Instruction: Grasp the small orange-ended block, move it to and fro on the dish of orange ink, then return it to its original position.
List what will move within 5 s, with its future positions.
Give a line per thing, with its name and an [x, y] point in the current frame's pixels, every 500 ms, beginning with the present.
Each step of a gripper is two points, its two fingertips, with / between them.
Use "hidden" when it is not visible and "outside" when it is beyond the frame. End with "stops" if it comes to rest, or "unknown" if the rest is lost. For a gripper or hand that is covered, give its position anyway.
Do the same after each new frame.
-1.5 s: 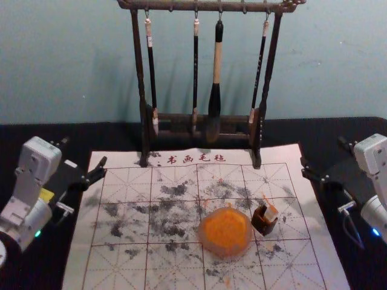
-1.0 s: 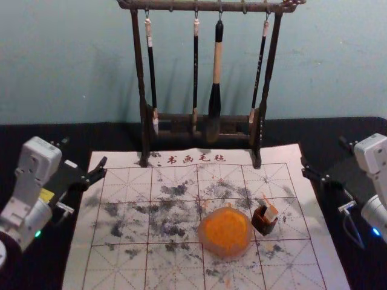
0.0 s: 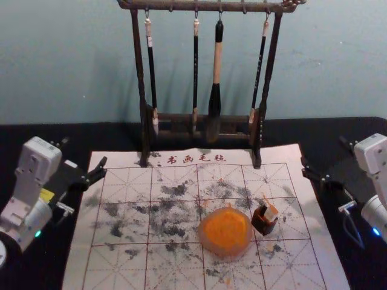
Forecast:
robot's right gripper: [305, 157]/[340, 138] [305, 157]/[340, 138] [305, 157]/[340, 137] [292, 162]/[326, 141] [261, 199]/[289, 174] [253, 216]/[278, 192] [251, 223]/[276, 199] [254, 222]/[280, 200] [255, 225]/[281, 202] [256, 224]/[281, 202] [260, 219]/[275, 206]

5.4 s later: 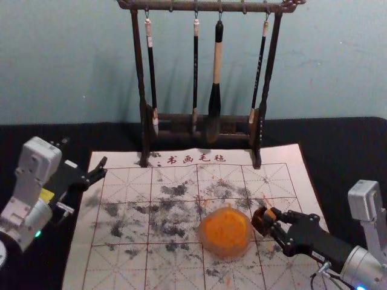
small orange-ended block: [265, 221] [265, 221] [266, 219] [268, 205] [269, 192] [242, 211] [231, 222] [225, 226] [225, 222] [227, 214] [234, 215]
robot's right gripper: [266, 215]/[272, 210] [268, 215]/[271, 212] [270, 212]/[273, 210] [277, 202]/[280, 199] [275, 184]/[278, 181] [244, 202]/[246, 199] [227, 218]/[230, 214] [221, 220]/[223, 216] [222, 213]/[224, 209] [228, 205]/[231, 202] [234, 205]/[237, 202]

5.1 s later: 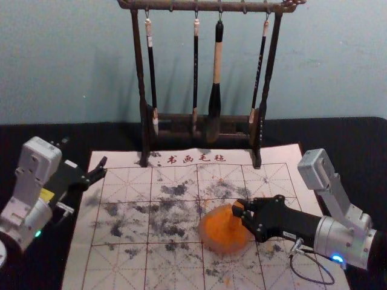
small orange-ended block: [235, 216] [235, 222] [226, 225] [226, 216] [229, 217] [233, 218] [235, 218] [229, 215] [223, 212] [229, 214] [234, 216]
robot's right gripper: [236, 206]/[238, 203] [235, 214]/[238, 210] [225, 216]/[228, 213] [225, 208]/[227, 204] [234, 201]/[237, 198] [242, 202]/[245, 199] [234, 212]/[236, 209] [222, 214]/[224, 210] [222, 204]/[224, 201] [234, 197]/[237, 194] [239, 204]/[242, 201]

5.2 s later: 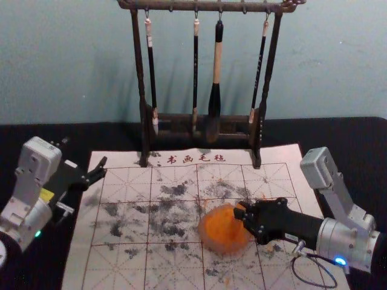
small orange-ended block: [236, 217] [233, 216] [230, 215] [233, 211] [241, 206] [250, 201] [262, 203] [271, 205] [268, 211] [266, 215] [267, 215]
robot's right gripper: [237, 208]/[240, 205] [227, 215]/[229, 211] [226, 209]/[228, 206] [234, 204]/[236, 201] [242, 204]/[245, 201] [253, 190]/[256, 187] [272, 186]/[275, 183] [273, 197]/[276, 194] [269, 204]/[272, 202] [268, 207]/[271, 204] [267, 207]/[272, 203]

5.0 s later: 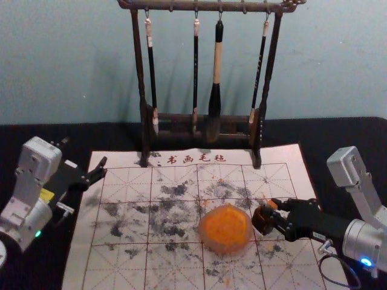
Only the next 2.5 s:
robot's right gripper: [267, 207]/[272, 203] [260, 212]/[276, 197] [256, 216]/[281, 192] [281, 166]/[315, 147] [304, 190]/[341, 175] [306, 193]/[343, 180]

